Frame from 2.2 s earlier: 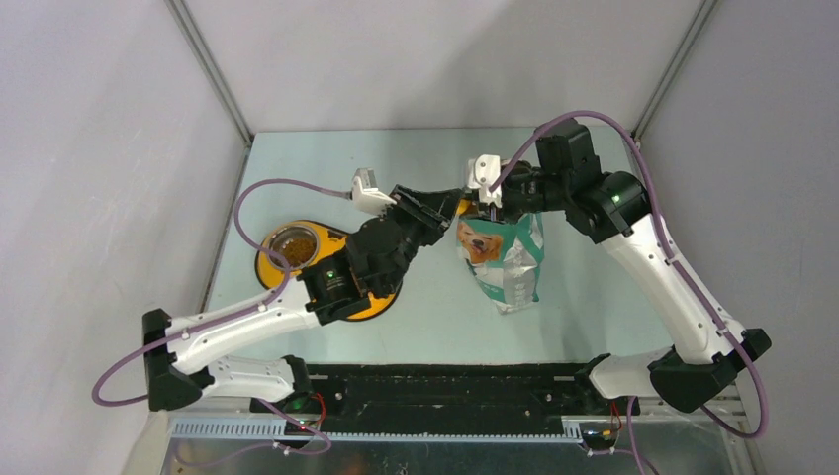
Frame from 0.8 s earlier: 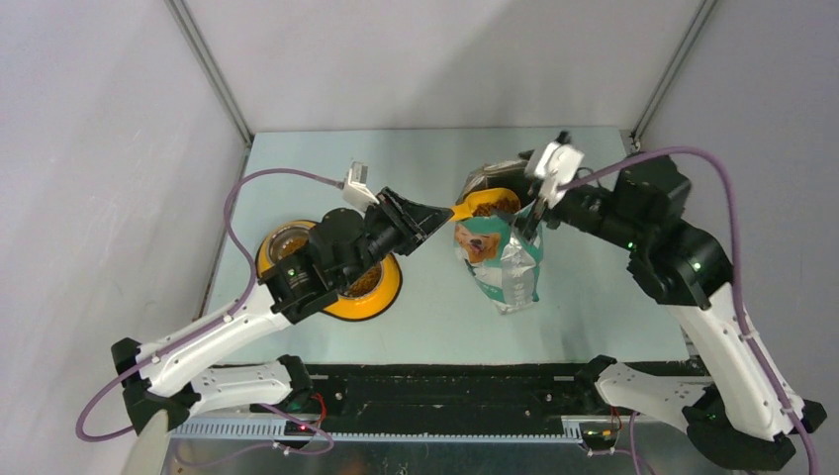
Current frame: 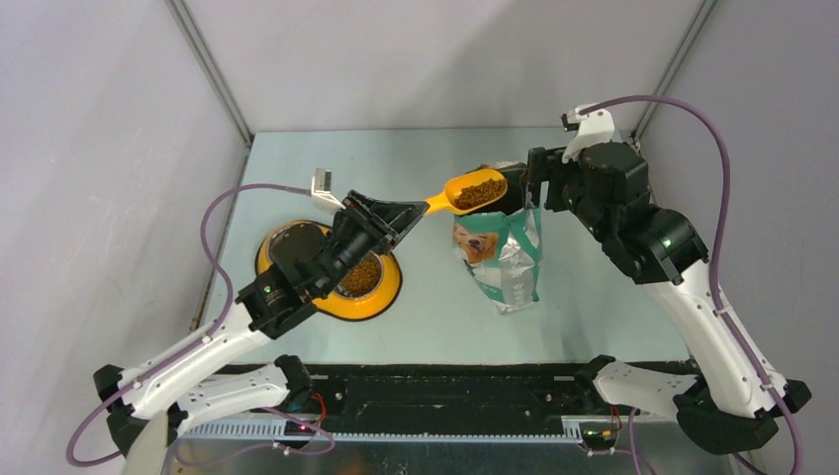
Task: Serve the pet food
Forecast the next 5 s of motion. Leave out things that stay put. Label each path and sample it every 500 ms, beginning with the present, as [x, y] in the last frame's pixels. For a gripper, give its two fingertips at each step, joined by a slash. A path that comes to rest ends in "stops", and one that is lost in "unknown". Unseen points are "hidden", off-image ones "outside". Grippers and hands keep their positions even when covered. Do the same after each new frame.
yellow plastic scoop: [467, 194] [460, 195] [447, 199] [413, 185] [339, 198] [299, 237] [278, 250] [272, 257] [275, 254] [271, 256] hidden
robot's left gripper: [424, 207]/[426, 203] [417, 210]/[419, 206] [405, 220]/[404, 216] [377, 212]/[375, 209] [314, 227]/[313, 222] [282, 263]/[282, 257] [265, 275]/[265, 268] [261, 274]/[264, 266] [267, 269]/[269, 261] [270, 267]/[273, 259] [276, 260]/[281, 253]
robot's right gripper: [523, 177]/[562, 170] [530, 177]/[537, 176] [532, 177]/[536, 176] [535, 176]/[538, 176] [540, 175]/[542, 174] stops

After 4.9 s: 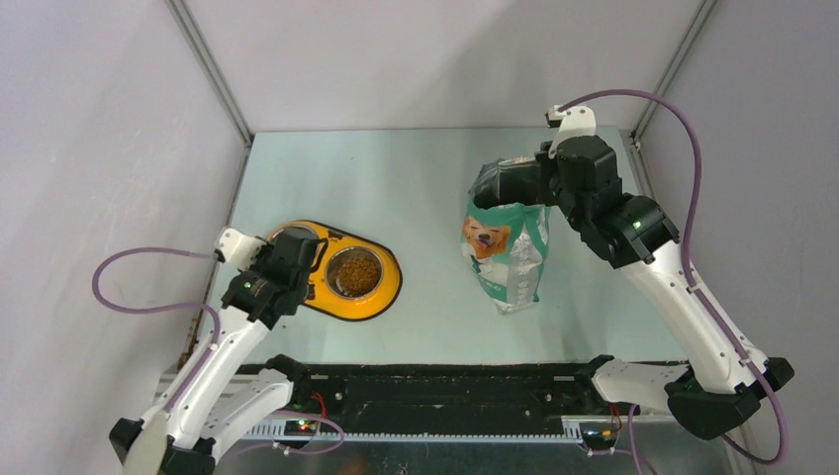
yellow plastic scoop: hidden hidden [410, 231] [446, 241] [445, 254] [439, 259] [442, 260] [442, 260] [437, 262] [428, 261] [427, 261]
teal dog food bag: [506, 234] [506, 234] [506, 234] [505, 235] [505, 235] [503, 235] [502, 236] [503, 235] [496, 241] [484, 246] [484, 236]
robot's left gripper: [276, 261]/[280, 253] [283, 242]/[288, 235] [383, 237]/[387, 232] [429, 245]/[433, 241] [423, 266]/[445, 248] [394, 235]/[428, 226] [431, 152]/[472, 162] [486, 174]/[486, 174] [464, 205]/[464, 205] [477, 230]/[477, 230] [460, 206]/[460, 206]
robot's right gripper: [544, 172]/[546, 172] [541, 173]/[544, 173] [539, 175]/[542, 175] [533, 177]/[535, 177] [532, 177]/[535, 177] [527, 179]/[531, 178] [523, 183]/[529, 182] [526, 182]/[528, 181] [502, 178]/[502, 178] [472, 185]/[472, 185] [504, 218]/[531, 184]

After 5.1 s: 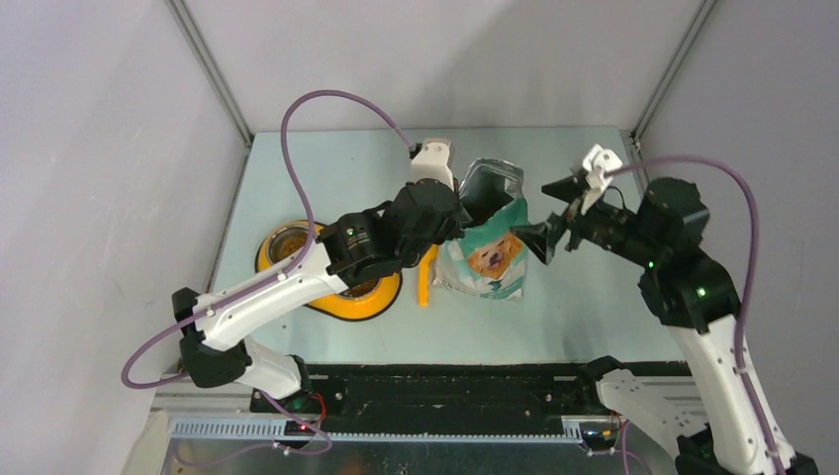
teal dog food bag: [484, 235] [484, 235] [485, 238] [485, 239] [485, 240] [485, 243] [491, 261] [493, 266] [493, 265] [496, 263] [502, 254]
robot's left gripper: [459, 204]/[459, 204] [441, 189]/[468, 191] [373, 203]/[410, 217] [436, 200]/[456, 236] [464, 200]/[467, 238] [473, 221]/[473, 221] [465, 242]/[465, 242] [463, 252]/[464, 253] [442, 242]/[468, 260] [434, 225]/[461, 254] [451, 204]/[468, 228]
robot's right gripper: [510, 223]/[539, 187] [505, 222]/[526, 193] [514, 209]/[514, 209] [516, 210]/[516, 210] [518, 210]/[518, 210] [521, 210]/[521, 210] [542, 220]/[542, 220] [534, 228]/[537, 218] [527, 241]/[529, 223] [534, 213]/[534, 213] [541, 209]/[541, 209]

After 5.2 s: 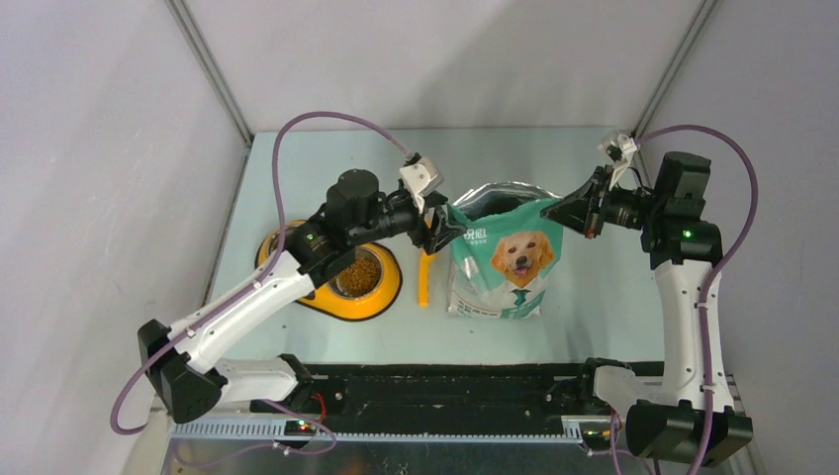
teal dog food bag: [503, 252] [504, 252] [505, 253] [504, 255] [499, 257] [499, 257] [499, 257] [500, 259] [502, 262] [504, 266] [506, 275]
robot's left gripper: [448, 200]/[466, 227] [426, 198]/[447, 231] [463, 210]/[470, 235] [477, 231]/[477, 231] [453, 230]/[453, 230] [439, 191]/[439, 191] [430, 159]/[458, 188] [466, 162]/[483, 195] [474, 211]/[474, 211] [476, 264]/[476, 264] [476, 266]/[476, 266]
robot's right gripper: [543, 209]/[543, 209] [543, 210]/[543, 210] [542, 211]/[542, 211] [534, 228]/[538, 213] [537, 224]/[537, 224] [540, 220]/[540, 220] [536, 229]/[536, 229] [537, 226]/[537, 226] [539, 221]/[539, 221] [542, 219]/[542, 219] [541, 231]/[545, 211]

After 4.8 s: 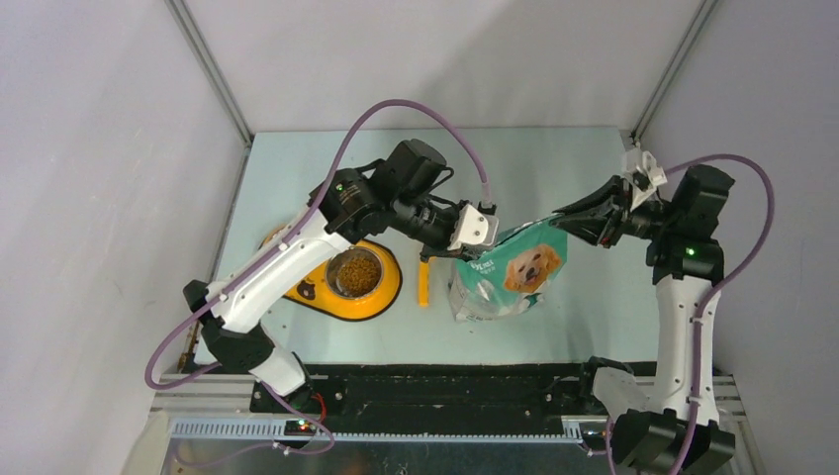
teal dog food bag: [506, 269] [506, 277] [507, 278] [509, 279] [511, 281] [512, 278] [492, 275] [488, 274] stops
robot's left gripper: [478, 262]/[478, 262] [475, 268]/[475, 268] [474, 240]/[467, 287] [472, 259]/[466, 300] [468, 268]/[468, 268] [466, 236]/[466, 236] [435, 244]/[435, 244] [434, 247]/[434, 247] [435, 247]/[435, 247] [432, 253]/[432, 253] [431, 257]/[431, 257]
robot's right gripper: [550, 219]/[551, 213] [526, 245]/[528, 234] [529, 248]/[529, 248] [532, 240]/[532, 240] [536, 243]/[536, 243] [542, 254]/[542, 254] [539, 259]/[541, 241] [523, 263]/[522, 239] [521, 244]/[521, 244] [517, 238]/[517, 235] [500, 250]/[500, 240]

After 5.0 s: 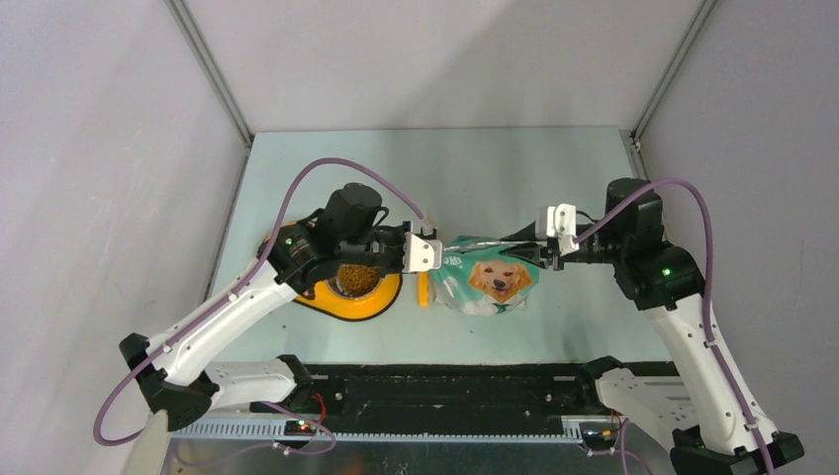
robot's right gripper: [499, 250]/[500, 241] [492, 253]/[492, 243] [485, 254]/[485, 247] [478, 264]/[478, 243] [492, 239]/[492, 239] [498, 241]/[498, 238] [482, 254]/[482, 233] [476, 253]/[476, 253] [455, 264]/[453, 250] [448, 258]/[448, 258] [464, 256]/[464, 249]

